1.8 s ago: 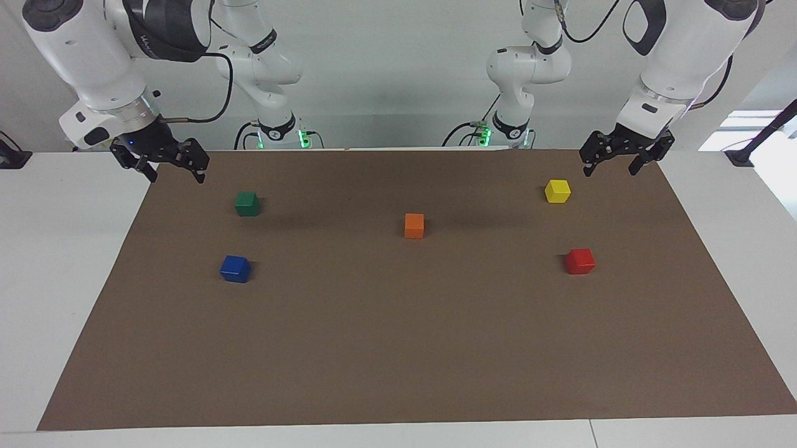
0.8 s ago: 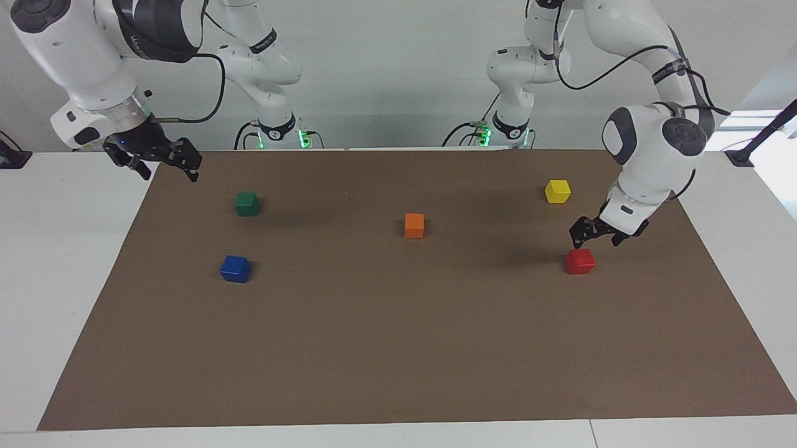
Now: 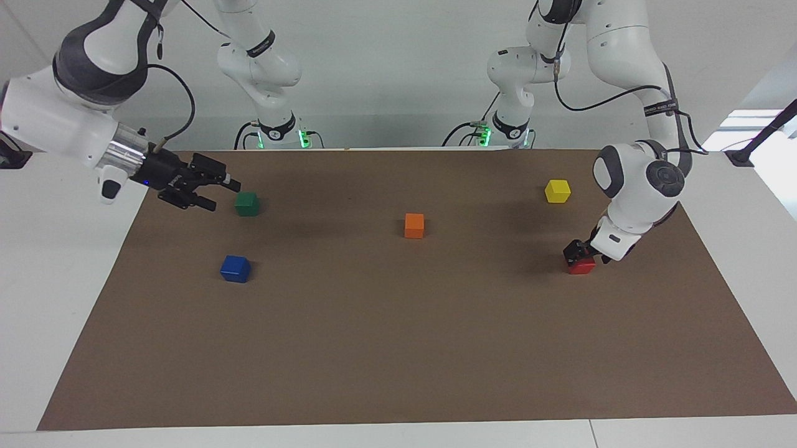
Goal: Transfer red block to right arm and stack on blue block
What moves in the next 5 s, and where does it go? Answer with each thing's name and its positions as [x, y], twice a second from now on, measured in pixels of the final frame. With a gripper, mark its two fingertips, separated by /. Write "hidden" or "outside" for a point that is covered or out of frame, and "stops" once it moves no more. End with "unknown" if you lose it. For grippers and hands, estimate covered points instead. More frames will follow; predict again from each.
red block: [580, 261] [578, 260] [574, 257] [528, 207] [475, 174] [410, 172] [380, 163] [373, 163] [367, 166] [364, 169] [364, 171]
robot's left gripper: [570, 264]/[603, 261] [566, 267]/[596, 265] [561, 264]/[577, 259] [539, 221]/[545, 206] [468, 184]/[469, 164] [401, 192]/[395, 170] [376, 180]/[373, 160] [372, 181]/[369, 161] [367, 185]/[365, 166] [356, 190]/[354, 171] [357, 191]/[355, 172]
robot's right gripper: [218, 207]/[240, 189] [287, 220]/[292, 199] [318, 211]/[312, 194] [339, 206]/[331, 189] [359, 199]/[347, 183] [363, 193]/[344, 173] [373, 190]/[354, 169] [382, 191]/[365, 170] [382, 192]/[366, 172] [384, 191]/[375, 179] [385, 192]/[377, 181]

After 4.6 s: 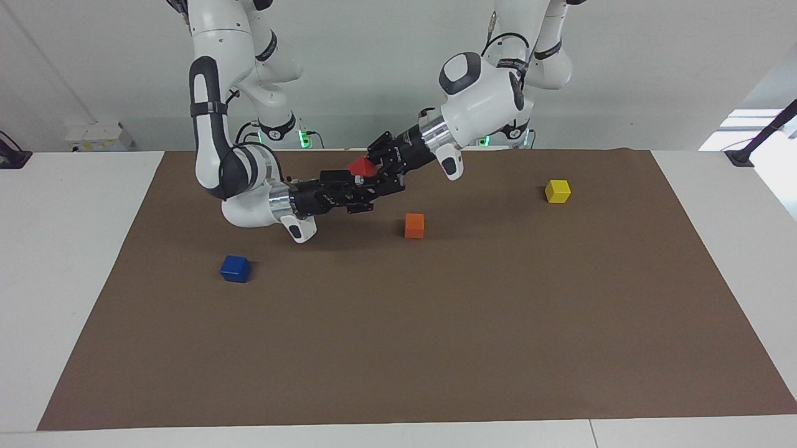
red block: [364, 171] [364, 172] [364, 173] [364, 175] [365, 177] [365, 180] [367, 181] [370, 185] [370, 185] [373, 189] [378, 193]
robot's left gripper: [357, 191]/[355, 172] [357, 191]/[355, 172] [358, 191]/[356, 173] [361, 194]/[358, 176] [362, 197]/[359, 179] [363, 199]/[359, 181] [364, 201]/[360, 183] [367, 204]/[362, 186] [367, 204]/[362, 186] [366, 204]/[358, 175] [367, 205]/[359, 174]

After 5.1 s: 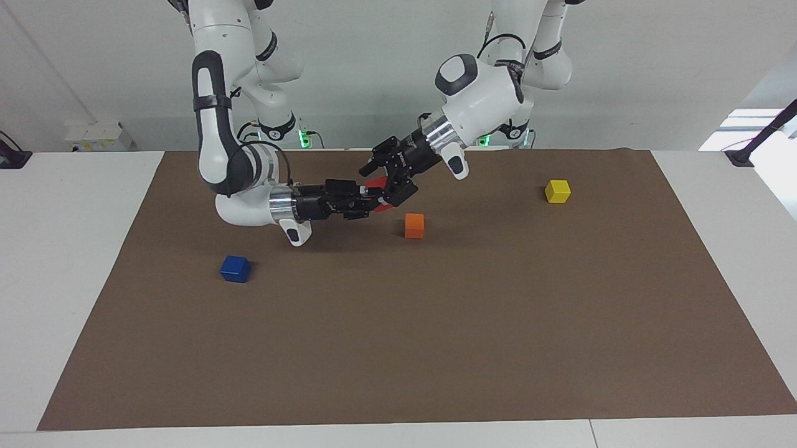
red block: [379, 193] [383, 190] [372, 189] [314, 188] [235, 203] [203, 225] [209, 246] [222, 256] stops
robot's left gripper: [370, 205]/[361, 175] [430, 186]/[422, 155] [499, 205]/[493, 177] [579, 223]/[574, 200] [573, 210]/[597, 194] [572, 193]/[606, 183] [561, 194]/[597, 187] [556, 196]/[593, 189] [571, 188]/[610, 182] stops
robot's right gripper: [387, 204]/[381, 193] [389, 201]/[386, 189] [375, 198]/[378, 187] [319, 196]/[330, 187] [224, 209]/[246, 209] [190, 231]/[214, 232] [197, 252]/[219, 254] [212, 261]/[232, 265] stops

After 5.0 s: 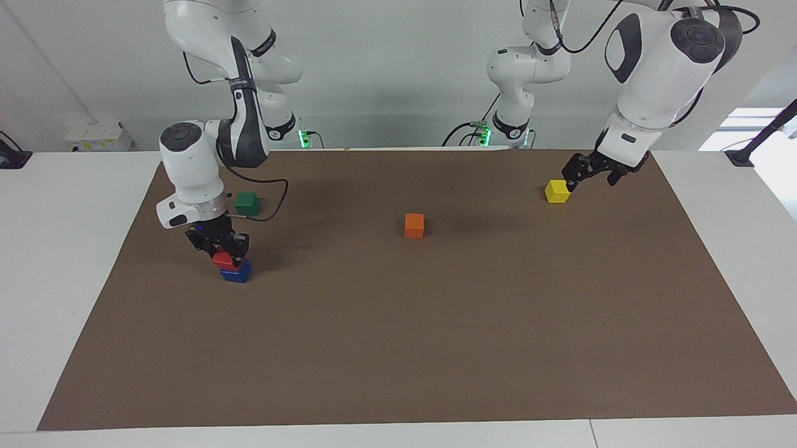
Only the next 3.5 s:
robot's right gripper: [217, 261]/[236, 265] [217, 261]/[236, 265] [209, 256]/[242, 263] [201, 251]/[235, 258] [190, 222]/[228, 228] [177, 186]/[219, 189] [165, 172]/[209, 175] [165, 175]/[209, 178]

